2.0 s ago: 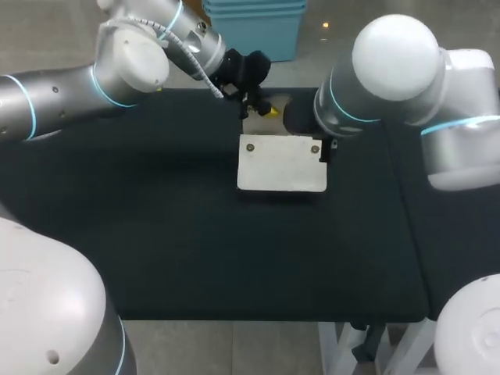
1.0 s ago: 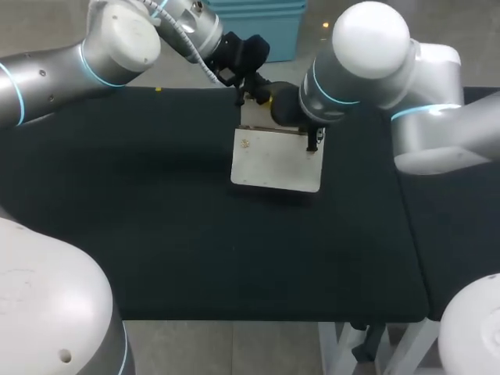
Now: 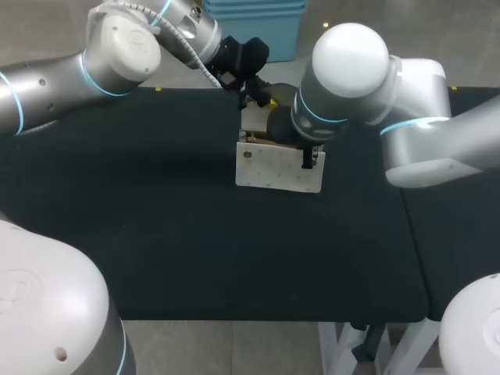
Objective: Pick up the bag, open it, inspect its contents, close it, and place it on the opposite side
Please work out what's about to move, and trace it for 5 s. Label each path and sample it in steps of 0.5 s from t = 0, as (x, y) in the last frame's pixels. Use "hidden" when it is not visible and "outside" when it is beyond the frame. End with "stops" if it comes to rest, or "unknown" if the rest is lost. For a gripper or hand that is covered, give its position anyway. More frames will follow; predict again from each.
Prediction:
robot's left gripper: (274, 100) (275, 102) (273, 101) (273, 102) (269, 104) (268, 105) (269, 104) (268, 104) (268, 104) (269, 104) (278, 112)
robot's right gripper: (301, 141) (302, 135) (300, 141) (299, 150) (298, 152) (297, 153) (297, 153) (297, 152) (297, 145) (301, 129) (305, 143)

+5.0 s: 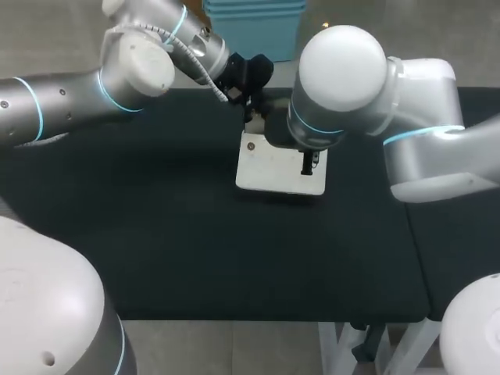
white handbag: (282, 156) (277, 162) (273, 166) (269, 169) (267, 174) (266, 176) (266, 176) (266, 178) stops
robot's left gripper: (278, 112) (272, 125) (269, 127) (264, 136) (263, 141) (262, 144) (262, 146) (264, 151) (259, 156) (257, 147) (255, 163)
robot's right gripper: (305, 143) (301, 154) (304, 158) (292, 185) (289, 189) stops

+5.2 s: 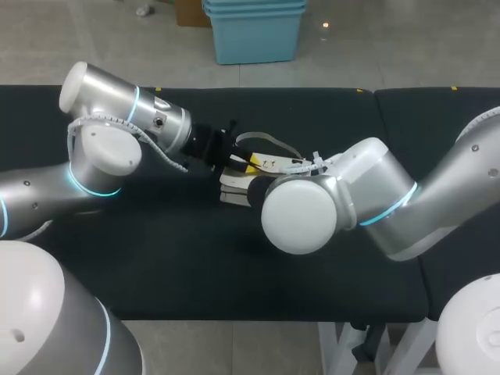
robot's left gripper: (255, 165) (255, 164) (255, 163) (256, 163) (256, 163) (265, 162) (258, 161) (258, 158) (259, 164) (260, 162) (259, 160)

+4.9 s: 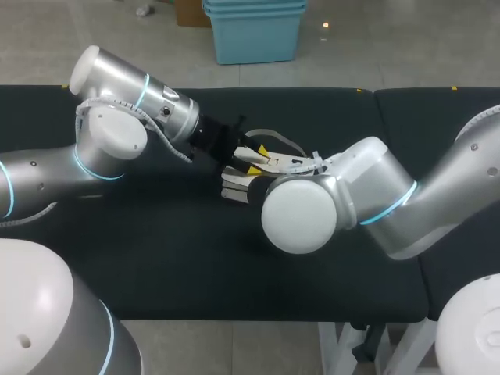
robot's left gripper: (261, 161) (254, 150) (244, 138) (232, 137) (233, 134) (234, 117) (225, 127) (222, 129) (220, 142) (231, 147) (236, 150)
robot's right gripper: (289, 191) (286, 190) (293, 177) (305, 157) (309, 157) (325, 144) (332, 148) (336, 150) (326, 164) (318, 169) (309, 172)

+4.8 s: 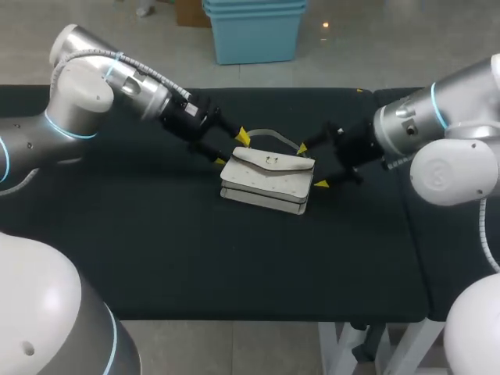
robot's left gripper: (235, 149) (239, 152) (240, 153) (237, 154) (239, 153) (238, 157) (238, 155) (237, 154) (223, 145) (209, 147) (202, 150)
robot's right gripper: (312, 169) (306, 172) (304, 172) (305, 174) (305, 171) (307, 173) (307, 170) (306, 170) (312, 174) (306, 184) (305, 183)

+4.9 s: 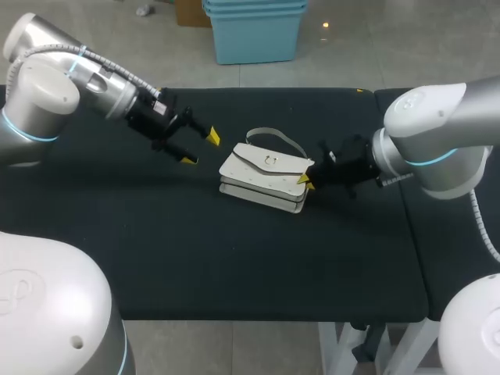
white handbag: (266, 175) (273, 171) (280, 167) (294, 164) (341, 146) (364, 136) (367, 134) (386, 122) (405, 111) (418, 103) (413, 105)
robot's left gripper: (204, 148) (193, 151) (192, 149) (181, 146) (161, 128) (142, 114) (144, 110) (127, 100) (116, 92) (111, 89) (111, 89)
robot's right gripper: (305, 183) (319, 169) (321, 165) (330, 162) (376, 146) (401, 133) (402, 132) (426, 113) (442, 105) (454, 98) (451, 101)

